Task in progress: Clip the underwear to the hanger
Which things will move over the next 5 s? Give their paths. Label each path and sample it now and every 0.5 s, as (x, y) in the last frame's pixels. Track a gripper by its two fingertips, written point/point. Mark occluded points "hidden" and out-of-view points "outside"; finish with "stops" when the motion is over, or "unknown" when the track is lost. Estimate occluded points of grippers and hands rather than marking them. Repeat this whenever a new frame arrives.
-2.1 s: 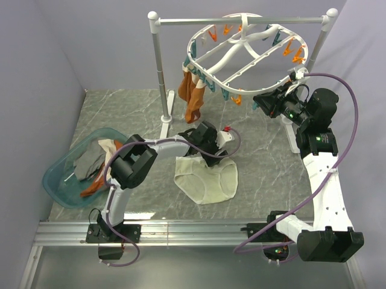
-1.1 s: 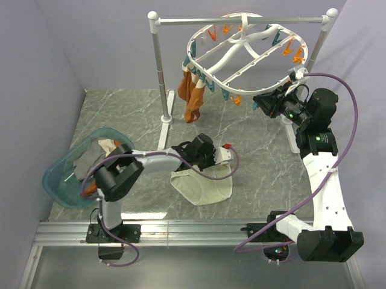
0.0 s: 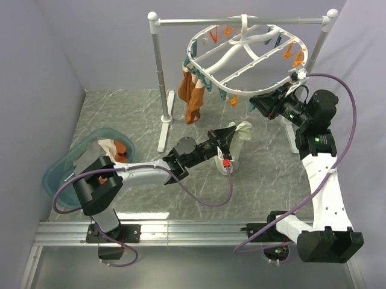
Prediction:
pale green underwear: (234, 146) (236, 142) (237, 134) (236, 131) (237, 137) (236, 131) (236, 132) (237, 132) (241, 135) (251, 136) (246, 130)
robot's left gripper: (236, 128)/(236, 128) (241, 122)/(241, 122) (242, 117)/(242, 117) (244, 110)/(244, 110) (245, 116)/(245, 116) (245, 112)/(245, 112) (245, 111)/(245, 111) (245, 109)/(245, 109) (243, 107)/(245, 118) (217, 119)/(221, 131) (212, 129)/(216, 143)
robot's right gripper: (251, 98)/(253, 97) (250, 99)/(252, 97) (249, 101)/(251, 99) (248, 102)/(249, 101) (248, 103)/(250, 101) (248, 104)/(250, 102) (247, 105)/(251, 100) (246, 108)/(253, 101) (251, 108)/(254, 106) (259, 108)/(263, 105) (259, 112)/(269, 104)

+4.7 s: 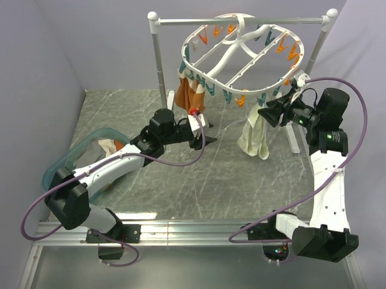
pale green underwear: (254, 134) (240, 127) (241, 138) (243, 129) (244, 133) (240, 131) stops
robot's left gripper: (213, 126)/(217, 139) (209, 133)/(214, 147) (199, 133)/(205, 145) (194, 128)/(199, 139) (197, 97)/(202, 101) (201, 81)/(205, 84) (199, 87)/(204, 90) (214, 96)/(218, 99) (217, 88)/(220, 90) (218, 87)/(221, 89) (221, 87)/(221, 87)
robot's right gripper: (259, 110)/(267, 103) (259, 120)/(269, 112) (259, 142)/(267, 138) (264, 147)/(269, 144) (258, 138)/(262, 136) (242, 130)/(245, 128) (241, 128)/(244, 126) (245, 130)/(248, 128) (242, 130)/(245, 128) (233, 132)/(235, 130) (223, 128)/(227, 125)

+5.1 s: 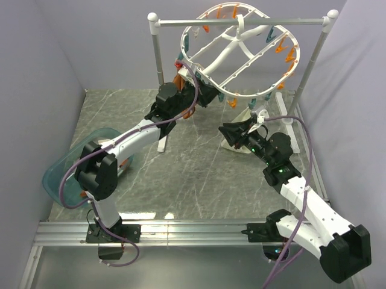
pale green underwear: (240, 132) (240, 136) (240, 134) (239, 134) (238, 135) (239, 134) (239, 133) (245, 124) (241, 135) (245, 124) (245, 128)
robot's left gripper: (221, 89)/(221, 89) (220, 91)/(220, 91) (220, 92)/(220, 92) (220, 92)/(220, 92) (219, 92)/(219, 92) (219, 93)/(219, 93) (209, 104)/(215, 106) (208, 102)/(213, 106) (203, 92)/(210, 98) (205, 87)/(210, 92) (215, 87)/(217, 88)
robot's right gripper: (219, 126)/(223, 123) (219, 111)/(223, 109) (219, 113)/(221, 112) (214, 110)/(216, 109) (214, 103)/(216, 102) (213, 101)/(213, 101) (214, 100)/(214, 100) (219, 100)/(226, 95) (223, 100)/(231, 95) (221, 100)/(229, 96) (220, 97)/(228, 93)

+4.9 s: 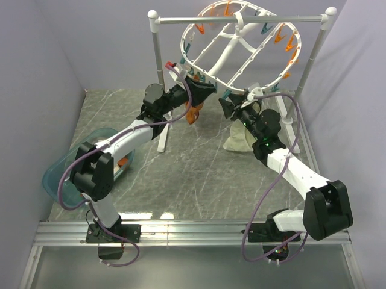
pale green underwear: (244, 129) (250, 121) (247, 126) (247, 124) (245, 126) (246, 126) (247, 127) (247, 127) (245, 126) stops
white round clip hanger: (241, 46) (241, 46) (235, 46) (228, 48) (224, 49) (226, 50) (227, 50) (226, 50) (228, 47) (228, 45) (225, 44)
orange underwear: (191, 95) (193, 97) (188, 99) (181, 99) (179, 100) (181, 102) (182, 103) (182, 103) (183, 102) (183, 99) (179, 97)
robot's left gripper: (213, 86)/(215, 88) (218, 89)/(219, 90) (218, 90)/(219, 92) (220, 92)/(221, 94) (224, 96)/(225, 98) (226, 96)/(227, 97) (223, 91)/(224, 92) (228, 93)/(228, 94) stops
robot's right gripper: (220, 98)/(228, 93) (222, 95)/(230, 91) (229, 93)/(231, 91) (222, 100)/(225, 99) (221, 103)/(223, 101) (223, 103)/(225, 101) (224, 103)/(226, 101) (224, 104)/(227, 102) (222, 105)/(226, 102) (221, 104)/(227, 99) (223, 98)/(225, 96)

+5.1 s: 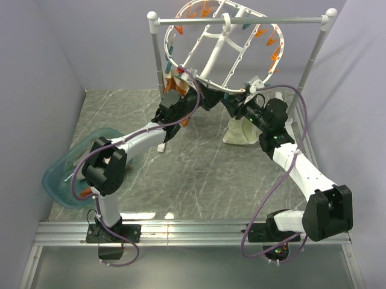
robot's left gripper: (226, 93)/(226, 93) (225, 93)/(226, 93) (214, 105)/(216, 107) (209, 98)/(214, 102) (217, 94)/(225, 99) (220, 89)/(228, 93) (224, 88)/(229, 91) stops
robot's right gripper: (221, 99)/(226, 96) (222, 98)/(225, 96) (222, 98)/(225, 95) (222, 97)/(225, 95) (221, 97)/(224, 95) (220, 97)/(223, 95) (221, 96)/(224, 95) (222, 98)/(226, 95) (234, 126)/(242, 120) (263, 137)/(267, 134) (260, 138)/(265, 133)

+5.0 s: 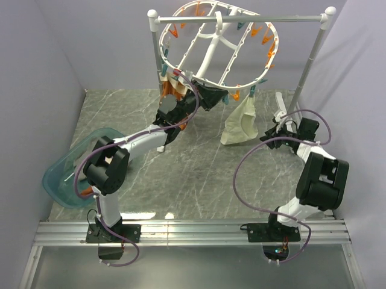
pale green underwear: (241, 123) (241, 120) (240, 121) (246, 122) (257, 122) (243, 125) (233, 123) (231, 125) (233, 125) stops
robot's left gripper: (226, 90)/(226, 90) (226, 90)/(226, 90) (226, 89)/(226, 90) (226, 89)/(226, 89) (223, 89)/(224, 90) (223, 90)/(223, 91) (223, 92)/(223, 92) (224, 94)/(225, 95) (224, 96)/(224, 96) stops
robot's right gripper: (260, 138)/(265, 133) (258, 132)/(263, 123) (254, 137)/(256, 130) (255, 135)/(255, 135) (265, 140)/(265, 140) (242, 149)/(242, 149) (228, 132)/(228, 132) (222, 121)/(222, 121) (221, 125)/(221, 125) (221, 131)/(221, 131) (218, 128)/(218, 128)

